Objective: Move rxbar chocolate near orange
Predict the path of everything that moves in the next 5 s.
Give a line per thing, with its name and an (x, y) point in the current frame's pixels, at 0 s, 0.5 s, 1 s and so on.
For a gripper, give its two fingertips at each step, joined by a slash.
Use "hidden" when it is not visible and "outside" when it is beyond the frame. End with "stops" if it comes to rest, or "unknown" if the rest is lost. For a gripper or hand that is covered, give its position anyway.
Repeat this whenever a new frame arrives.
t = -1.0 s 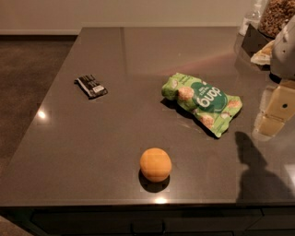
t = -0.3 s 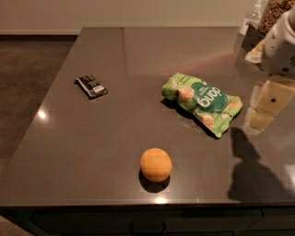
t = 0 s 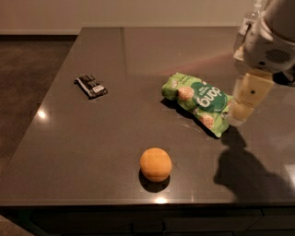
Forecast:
robot gripper with tan fingers: (233, 123)/(235, 56) (197, 112)/(210, 56) (163, 105)/(184, 56) (139, 103)/(167, 61) (116, 102)/(155, 68) (98, 99)/(141, 67) (83, 95)/(129, 65) (78, 96)/(122, 67) (72, 98)/(117, 70) (79, 96)/(114, 74) (86, 91)/(109, 77)

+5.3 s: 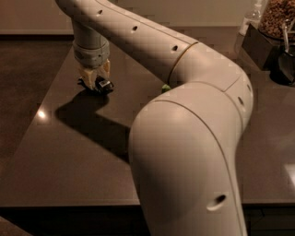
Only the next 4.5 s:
black rxbar chocolate bar: (96, 84) (105, 81) (116, 83) (131, 93) (142, 104) (142, 111) (142, 119) (142, 125) (142, 127) (141, 129)
robot gripper with tan fingers: (92, 88)/(106, 78) (100, 86)/(115, 76) (112, 89)/(127, 77) (126, 99)/(142, 87) (137, 110)/(154, 97) (137, 118)/(154, 104) (137, 126)/(154, 112) (137, 132)/(155, 118) (136, 135)/(155, 121) (136, 136)/(154, 122)

